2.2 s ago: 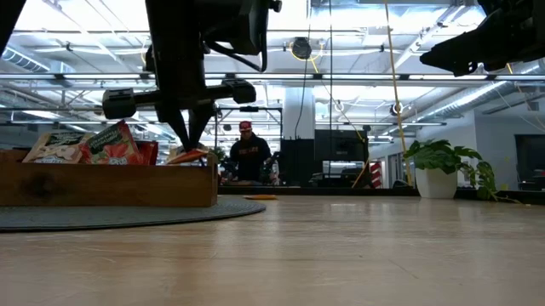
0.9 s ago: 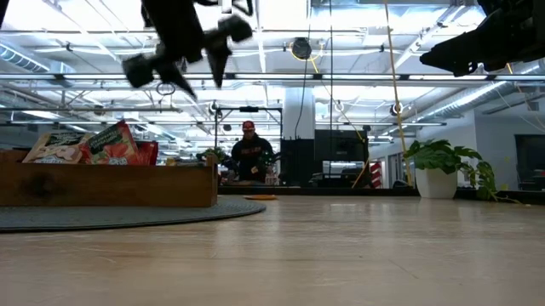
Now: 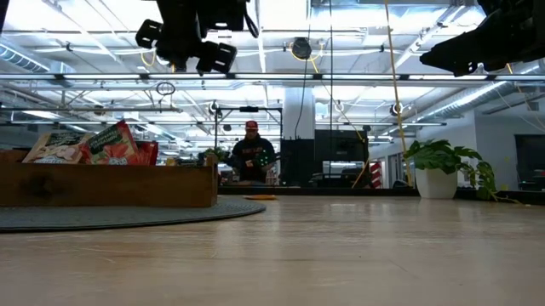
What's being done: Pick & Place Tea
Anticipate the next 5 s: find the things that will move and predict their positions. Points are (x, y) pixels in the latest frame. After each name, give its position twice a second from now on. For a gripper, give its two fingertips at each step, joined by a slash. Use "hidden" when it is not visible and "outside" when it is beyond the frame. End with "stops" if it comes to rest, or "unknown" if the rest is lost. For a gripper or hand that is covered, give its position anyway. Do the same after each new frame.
orange tea packet: hidden hidden hidden hidden hidden hidden hidden (169, 150) (186, 125) (193, 129) (194, 147)
robot's left gripper: (185, 69)/(202, 75) (167, 81)/(179, 92) (120, 159)/(129, 167) (130, 173)/(145, 177) (143, 183)/(167, 183) (135, 208)/(162, 209) (143, 208)/(157, 209) (164, 175)/(164, 175) (199, 125)/(199, 125) (214, 134)/(214, 134) (207, 143)/(207, 143)

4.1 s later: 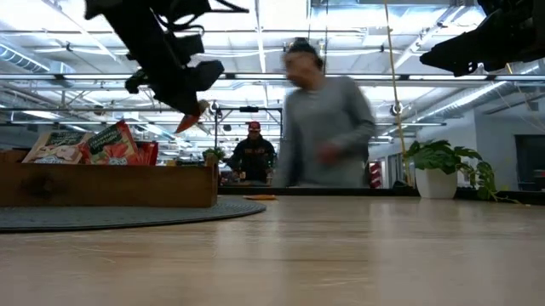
orange tea packet: (192, 116) (193, 134) (195, 152) (197, 167) (201, 171) (201, 170) (201, 170) (198, 171) stops
wooden box: (106, 181) (107, 181) (109, 181) (111, 181) (117, 181) stops
robot's left gripper: (200, 118)/(200, 118) (218, 146)/(218, 146) (206, 141)/(206, 141) (193, 175)/(196, 176) (183, 173)/(204, 176) (184, 142)/(205, 142) (186, 158)/(186, 158) (191, 161)/(191, 161) (195, 183)/(196, 183) (194, 156)/(194, 156) (178, 155)/(180, 156)

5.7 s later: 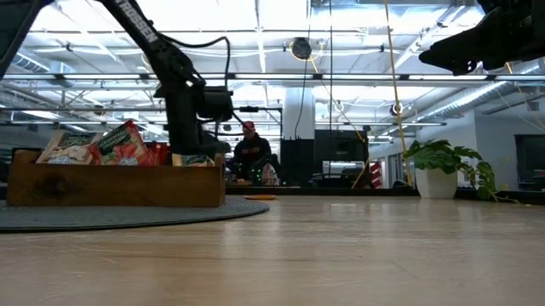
orange tea packet: hidden hidden hidden hidden hidden (203, 111) (201, 130) (198, 153) (197, 165) (198, 161) (198, 157)
robot's left gripper: (180, 199)/(205, 197) (198, 203)/(220, 205) (199, 209)/(214, 211) (207, 203)/(207, 203) (224, 116)/(224, 116) (213, 98)/(213, 97) (212, 129)/(212, 129) (206, 142)/(206, 142) (202, 161)/(212, 160) (202, 149)/(224, 145) (211, 108)/(231, 101)

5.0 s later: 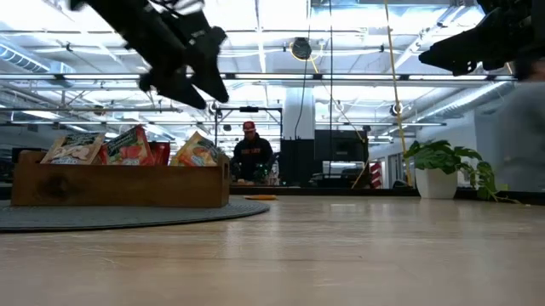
orange tea packet: (198, 157) (198, 157) (198, 157) (198, 157) (198, 157) (198, 157) (198, 157) (196, 170) (203, 170) stops
orange tea packet: (260, 197) (260, 197) (258, 197) (253, 195) (248, 193) (245, 152) (212, 141) (194, 163) (204, 160) (208, 158) (209, 159)
round gray placemat: (110, 212) (110, 212) (110, 212) (110, 212) (110, 212) (110, 212) (110, 212) (110, 212) (119, 214) stops
robot's left gripper: (209, 106)/(229, 99) (228, 162)/(245, 153) (256, 183)/(273, 180) (253, 194)/(269, 193) (244, 213)/(249, 213) (236, 157)/(237, 157) (207, 133)/(207, 134) (173, 171)/(173, 173) (178, 165)/(185, 173) (192, 147)/(199, 155) (205, 32)/(202, 19)

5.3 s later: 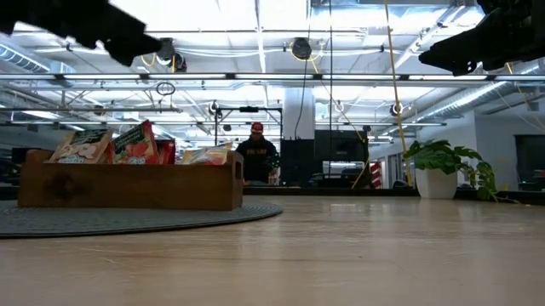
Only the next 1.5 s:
robot's left gripper: (167, 43)/(153, 27) (138, 71)/(113, 59) (141, 87)/(123, 74) (147, 102)/(138, 90)
robot's right gripper: (428, 49)/(418, 57) (428, 49)/(418, 57) (428, 50)/(418, 56) (442, 52)/(428, 65)

